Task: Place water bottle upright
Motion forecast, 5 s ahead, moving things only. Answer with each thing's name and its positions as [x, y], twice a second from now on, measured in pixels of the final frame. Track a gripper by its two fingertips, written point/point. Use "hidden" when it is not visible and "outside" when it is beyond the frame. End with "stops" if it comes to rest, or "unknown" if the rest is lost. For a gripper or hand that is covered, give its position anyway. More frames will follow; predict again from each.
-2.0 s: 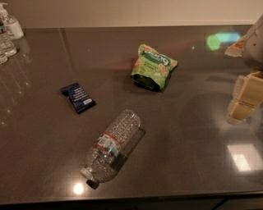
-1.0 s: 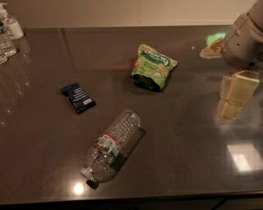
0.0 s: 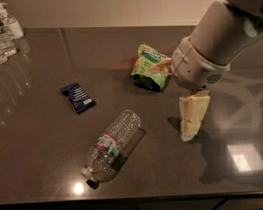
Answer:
clear plastic water bottle: [112, 144] [112, 144] [112, 144] [112, 144] [112, 144] [112, 144] [112, 144] [114, 141] [116, 130] [119, 110] [121, 90]
robot gripper: [149, 71]/[185, 139] [128, 85]/[174, 146] [110, 96]/[163, 151] [98, 108]/[156, 157] [87, 120]/[149, 164] [81, 127]/[145, 167] [78, 132]/[142, 168] [95, 140]/[121, 158] [97, 128]/[121, 147] [102, 103]/[121, 125] [107, 78]/[122, 103]

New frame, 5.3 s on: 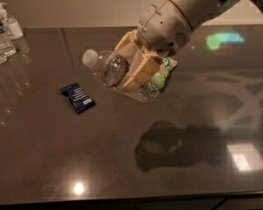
clear plastic water bottle: [122, 77] [129, 76] [136, 75] [142, 76] [145, 82] [148, 88] [150, 92] [150, 96] [151, 99] [152, 101] [152, 102]
robot gripper: [110, 62]/[122, 88] [118, 60]/[126, 87] [127, 59]/[130, 85] [134, 62]/[134, 86] [138, 69]/[137, 90] [141, 75]/[140, 96] [143, 79]/[142, 99] [146, 83]/[144, 103] [147, 86]/[145, 106] [148, 87]/[146, 107] [148, 88]/[146, 107]

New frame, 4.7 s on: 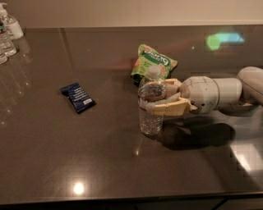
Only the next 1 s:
robot gripper: [148, 88]/[146, 107] [148, 85]/[151, 114] [148, 74]/[164, 132]

